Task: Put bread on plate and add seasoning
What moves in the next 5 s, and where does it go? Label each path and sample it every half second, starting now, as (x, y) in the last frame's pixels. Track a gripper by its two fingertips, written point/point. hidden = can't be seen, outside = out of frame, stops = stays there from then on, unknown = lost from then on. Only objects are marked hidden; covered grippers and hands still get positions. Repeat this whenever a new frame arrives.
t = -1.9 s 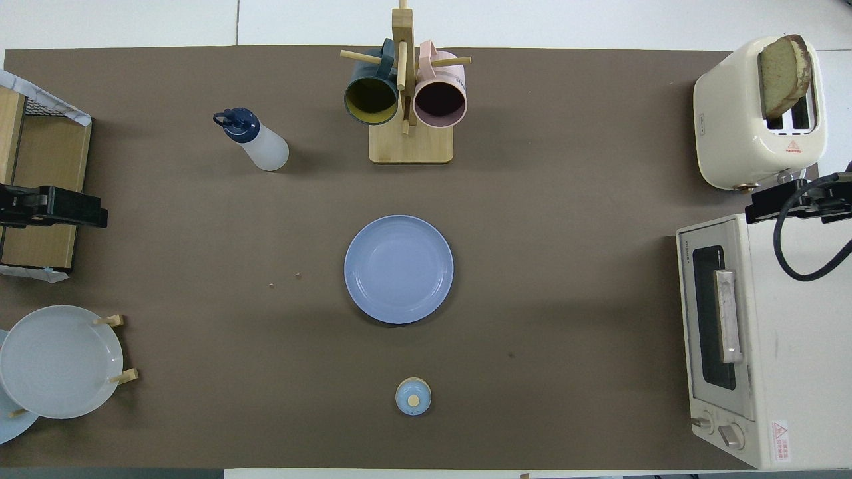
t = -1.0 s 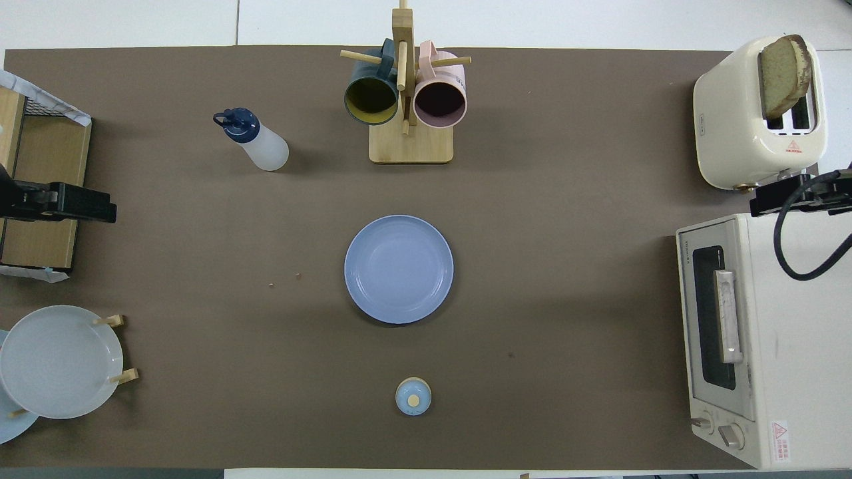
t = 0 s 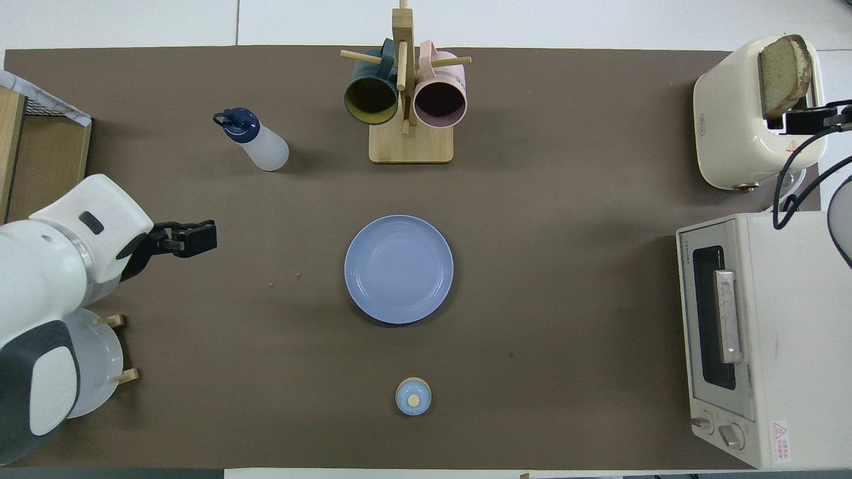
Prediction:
slice of bread: (784, 79) (784, 79) (784, 79) (784, 78) (786, 74) (806, 48) (724, 70) (587, 148) (467, 216) (399, 241) (380, 259)
robot's left gripper: (206, 225)/(142, 221) (249, 238)/(193, 235) (262, 234)/(210, 231) (275, 219)/(227, 216) (280, 204)/(233, 202) (285, 188)/(238, 186) (280, 173)/(234, 171) (277, 160)/(229, 159) (282, 154)/(237, 155) (279, 141)/(233, 145) (284, 139)/(238, 141)
robot's right gripper: outside/(793, 116) (817, 82)/(752, 96) (834, 78)/(771, 89) (819, 69)/(771, 79) (803, 70)/(796, 72) (836, 31)/(830, 34) (756, 44)/(750, 48) (589, 134)/(583, 136) (472, 201)/(467, 201) (407, 230)/(403, 230) (388, 248)/(384, 248)

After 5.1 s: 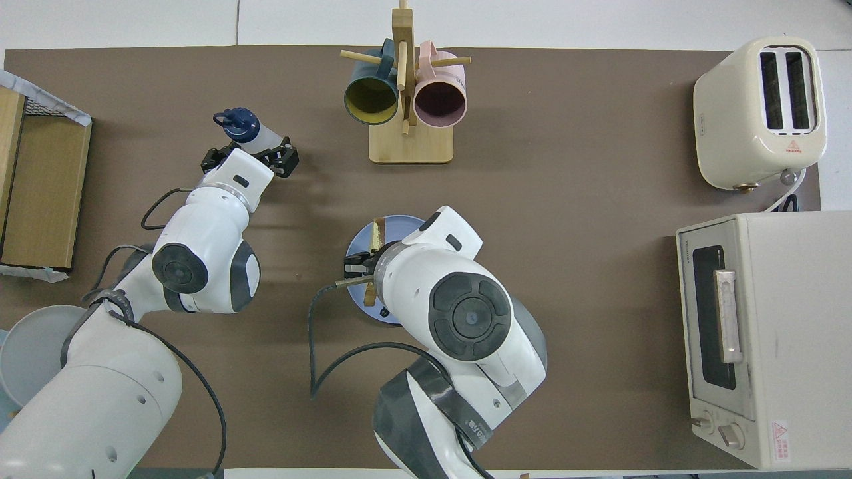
slice of bread: (375, 263) (375, 276) (381, 278) (392, 272) (404, 258) (407, 255) (412, 258) (419, 256) stops
squeeze bottle with blue cap: (256, 140) (256, 140) (255, 139) (251, 136) (242, 119) (234, 109) (223, 99) (211, 97) (198, 117) (189, 161) (216, 204)
robot's left gripper: (284, 139)/(238, 141) (282, 140)/(236, 140) (275, 137)/(245, 137) (269, 136)/(243, 135) (258, 124)/(235, 124) (252, 114)/(228, 113) (244, 108)/(219, 108) (229, 106)/(204, 105) (220, 135)/(194, 128) (202, 184)/(177, 169) (232, 232)/(214, 211)
robot's right gripper: (380, 255)/(376, 255) (382, 271)/(378, 271) (404, 282)/(400, 282) (420, 269)/(416, 269) (424, 256)/(420, 256) (423, 254)/(419, 253) (434, 263)/(431, 262) (450, 262)/(421, 259) (460, 263)/(407, 257) (466, 248)/(406, 239) (471, 233)/(408, 214)

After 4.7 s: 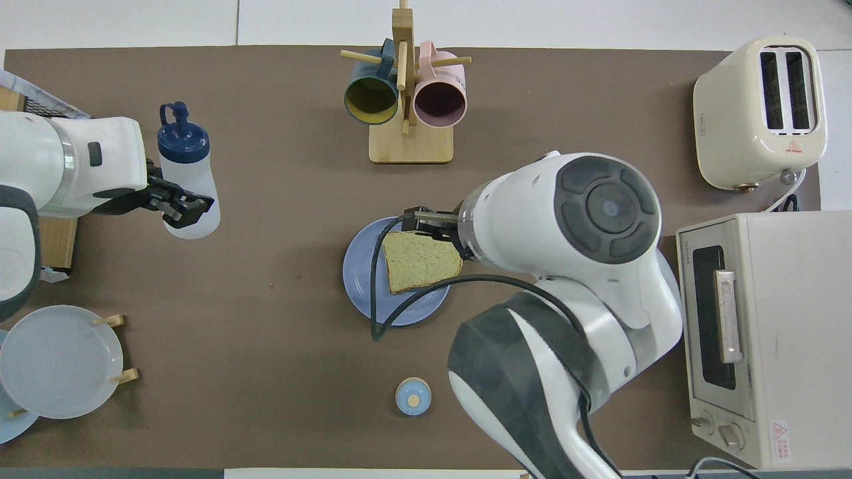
squeeze bottle with blue cap: (188, 178) (232, 217) (262, 251) (261, 269) (263, 277) stops
robot's left gripper: (205, 202)/(183, 185) (251, 248)/(235, 225) (264, 276)/(253, 248) (263, 292)/(256, 263) (264, 299)/(258, 270) stops
robot's right gripper: (481, 238)/(420, 227) (451, 239)/(389, 221) (371, 245)/(327, 230) (334, 246)/(286, 235) (308, 238)/(275, 232) (295, 236)/(262, 230) (295, 234)/(269, 230) (289, 233)/(275, 231) (285, 224)/(281, 223) (284, 210)/(283, 209) (313, 230)/(276, 224)

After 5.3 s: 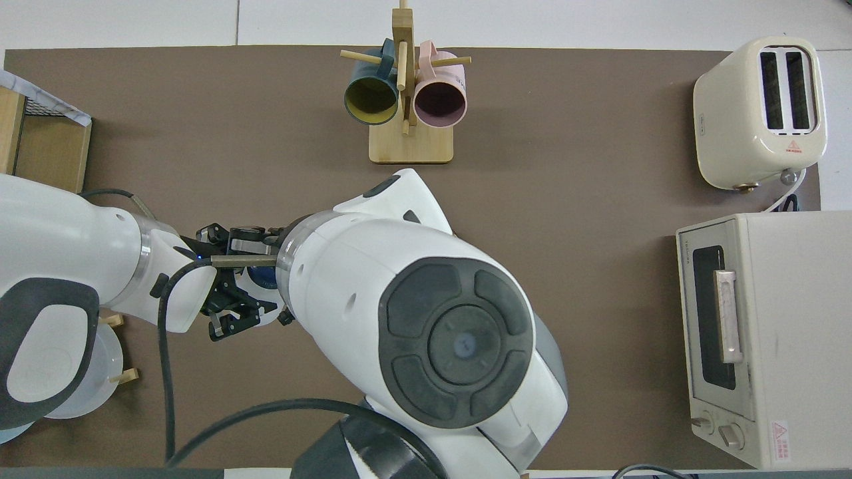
squeeze bottle with blue cap: (264, 279) (264, 279) (264, 281) (264, 280) (267, 279) (268, 278) (269, 278) (273, 279) (292, 286) (327, 302) (332, 328)
robot's left gripper: (269, 304)/(263, 274) (268, 303)/(263, 274) (269, 304)/(263, 274) (268, 304)/(263, 274) (269, 303)/(263, 273) (269, 304)/(264, 274) (269, 305)/(264, 276) (272, 305)/(266, 276) (289, 311)/(282, 282) (315, 326)/(307, 295) (318, 345)/(313, 313)
robot's right gripper: (305, 240)/(274, 236) (301, 241)/(273, 238) (289, 242)/(279, 241) (289, 242)/(279, 241) (299, 221)/(290, 217) (308, 208)/(302, 204) (454, 200)/(402, 189) (683, 192)/(614, 191) (768, 214)/(697, 222) (784, 222)/(709, 230) (790, 221)/(718, 229)

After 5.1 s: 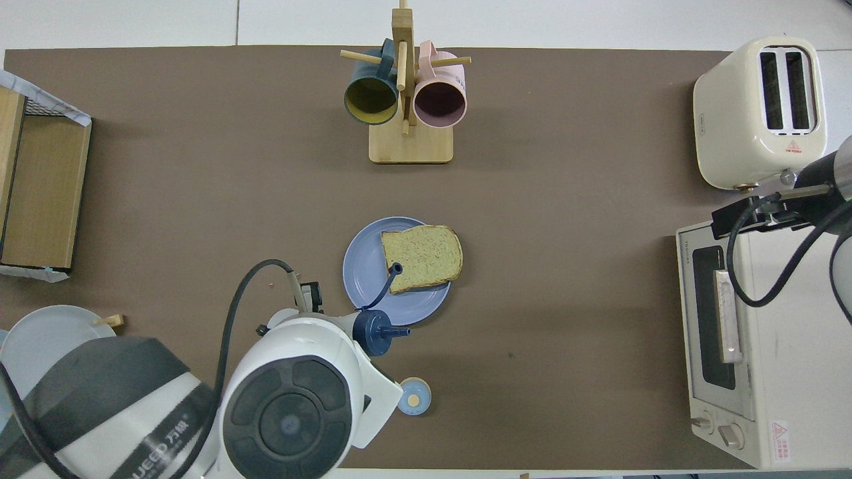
squeeze bottle with blue cap: (333, 331) (361, 341) (391, 360) (403, 365) (377, 328) (316, 269) (333, 279) (383, 331) (339, 292) (304, 260) (335, 281)
robot's left gripper: (318, 348)/(314, 316) (334, 355)/(333, 324) (366, 366)/(373, 337) (384, 376)/(394, 348) (349, 325)/(358, 298) (288, 278)/(295, 250) (301, 279)/(309, 252) (357, 332)/(370, 306) (306, 293)/(315, 265) (269, 263)/(277, 236) (319, 292)/(331, 267)
robot's right gripper: (790, 221)/(717, 230) (807, 220)/(734, 230) (814, 220)/(741, 230) (817, 221)/(743, 231) (825, 222)/(752, 230) stops

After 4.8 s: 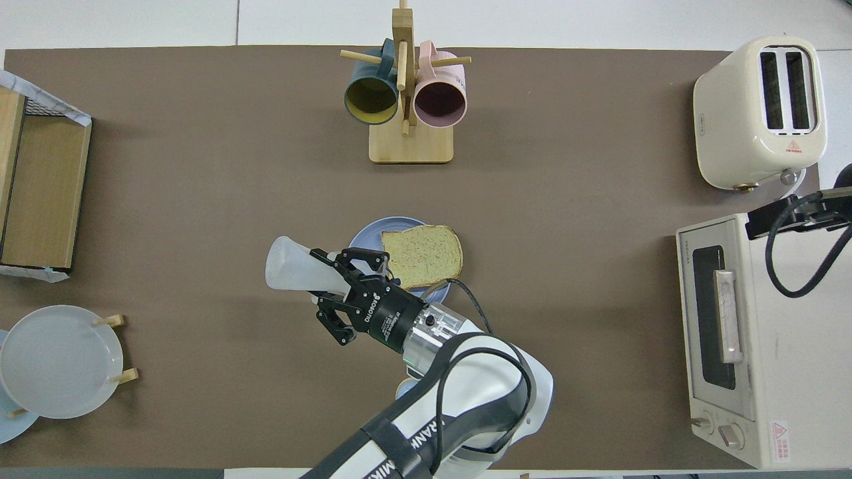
squeeze bottle with blue cap: (328, 273) (330, 279) (276, 232) (316, 256) (343, 288) (296, 251) (313, 256) (337, 286) (295, 254) (248, 241) hidden
robot's left gripper: (301, 278)/(311, 252) (302, 283)/(312, 257) (245, 236)/(251, 208) (298, 265)/(308, 239) (326, 299)/(338, 273) (256, 249)/(263, 221) (295, 269)/(304, 243) (307, 289)/(316, 262) (255, 255)/(260, 228) (227, 251)/(226, 221) (189, 254)/(175, 223)

